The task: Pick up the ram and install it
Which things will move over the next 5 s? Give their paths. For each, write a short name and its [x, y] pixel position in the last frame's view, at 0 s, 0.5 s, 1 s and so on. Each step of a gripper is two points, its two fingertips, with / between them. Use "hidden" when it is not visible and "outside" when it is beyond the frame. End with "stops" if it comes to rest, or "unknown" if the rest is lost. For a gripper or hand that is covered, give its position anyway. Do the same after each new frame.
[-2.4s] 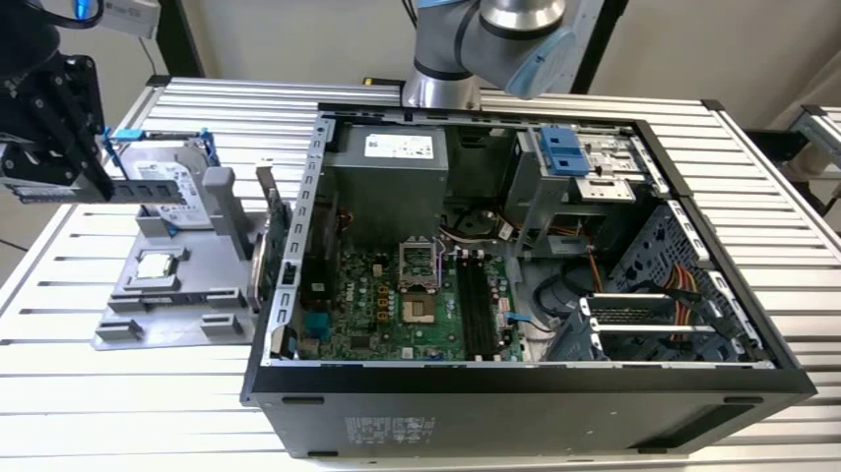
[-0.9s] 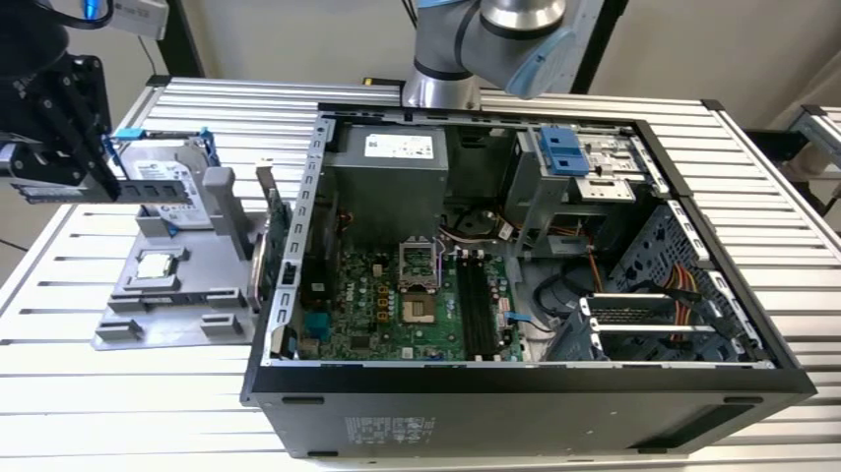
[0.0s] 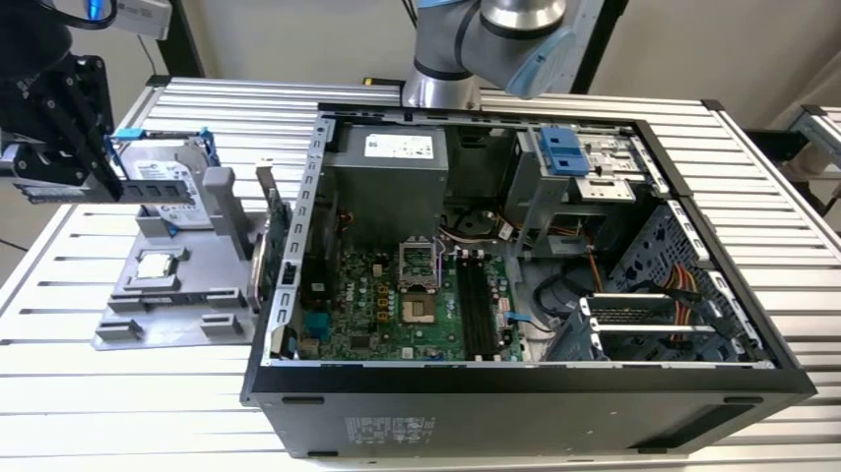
RAM stick: [106, 193] [108, 193] [110, 193] [112, 193] [114, 193] [115, 193] [117, 193] [119, 193] [121, 193] stops
gripper: [110, 194]/[110, 194] [112, 194]/[112, 194] [114, 194]/[114, 194] [116, 194]/[116, 194] [117, 194]/[117, 194] [119, 194]/[119, 194] [120, 194]/[120, 194] [122, 194]/[122, 194] [124, 194]/[124, 194] stops

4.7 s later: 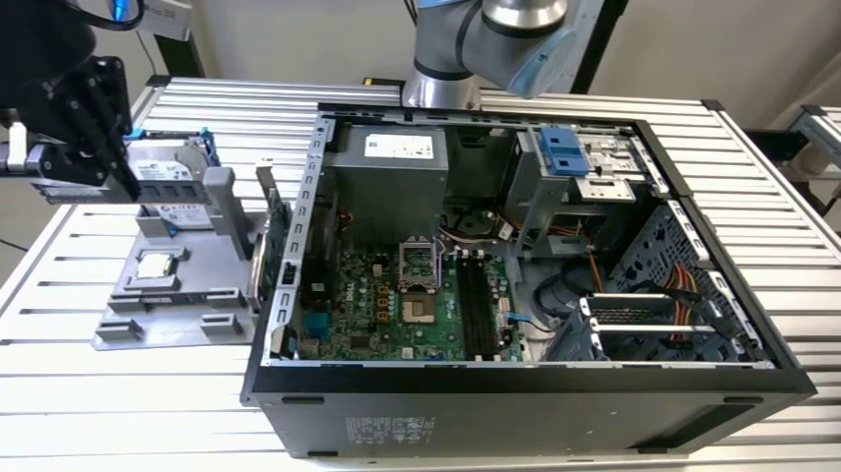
RAM stick: [124, 193] [127, 193] [131, 193] [134, 193] [140, 193] [144, 193] [148, 193] [151, 193] [152, 193] stops
gripper: [128, 194]/[128, 194] [131, 194]/[131, 194] [134, 194]/[134, 194] [139, 194]/[139, 194] [145, 194]/[145, 194] [149, 194]/[149, 194] [152, 194]/[152, 194] [155, 194]/[155, 194] [157, 194]/[157, 194] stops

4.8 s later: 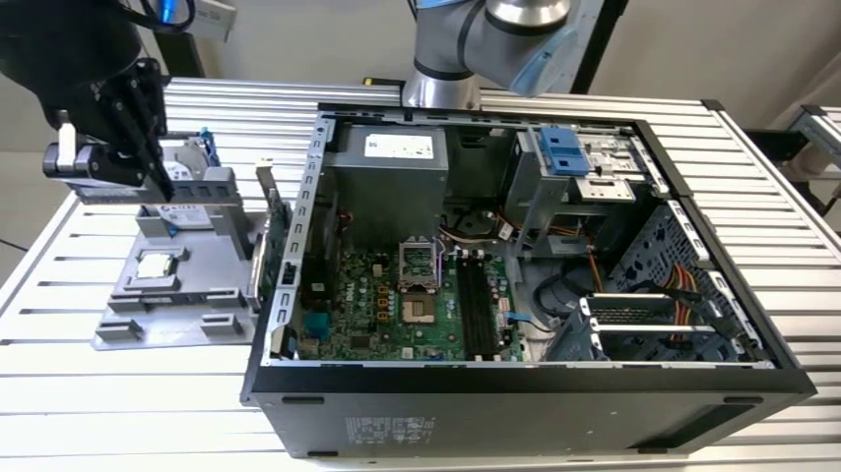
RAM stick: [158, 193] [160, 193] [163, 193] [166, 193] [170, 193] [173, 193] [180, 193] [189, 193] [198, 193] [206, 194] [213, 194]
gripper: [162, 195]/[162, 195] [164, 195]/[164, 195] [166, 195]/[166, 195] [169, 195]/[169, 195] [171, 195]/[171, 195] [176, 195]/[176, 195] [184, 195]/[184, 195] [194, 195]/[194, 195] [202, 195]/[202, 195] [210, 195]/[210, 195] [217, 196]/[217, 196]

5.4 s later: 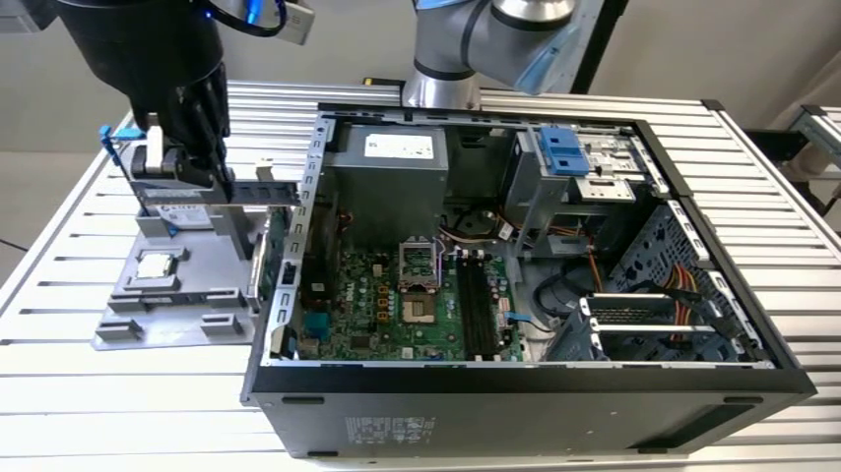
RAM stick: [218, 194] [223, 194] [227, 194] [230, 194] [233, 194] [236, 194] [240, 194] [244, 194] [247, 194] [251, 194] [255, 194]
gripper: [223, 196]/[223, 196] [229, 196]/[229, 196] [233, 196]/[233, 196] [236, 196]/[236, 196] [240, 196]/[240, 196] [244, 196]/[244, 196] [248, 196]/[248, 196] [252, 196]/[252, 196] [256, 196]/[256, 196] [260, 196]/[260, 196] [264, 196]/[264, 196]

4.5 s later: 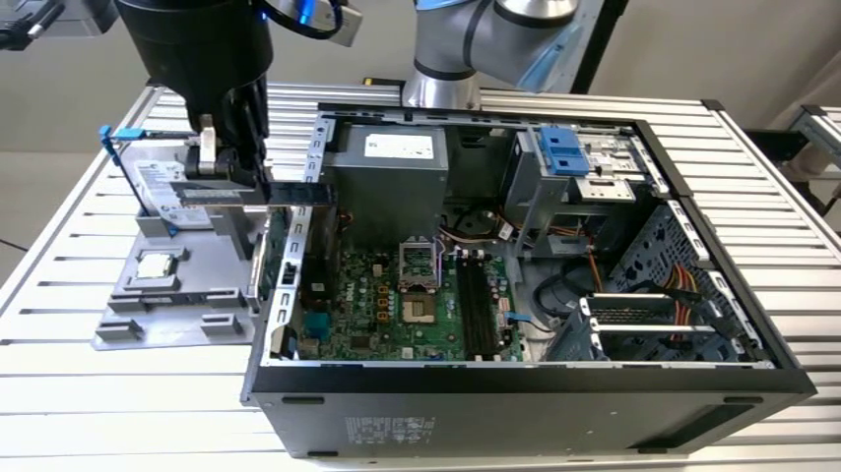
RAM stick: [251, 194] [255, 194] [259, 194] [264, 194] [269, 194] [275, 194] [279, 195] [284, 195] [289, 195] [293, 195] [297, 195]
gripper: [260, 196]/[260, 196] [264, 196]/[264, 196] [267, 196]/[267, 196] [271, 196]/[271, 196] [276, 197]/[276, 197] [281, 197]/[281, 197] [285, 197]/[285, 197] [290, 197]/[290, 197] [294, 197]/[294, 197] [299, 197]/[299, 197] [303, 197]/[303, 197]

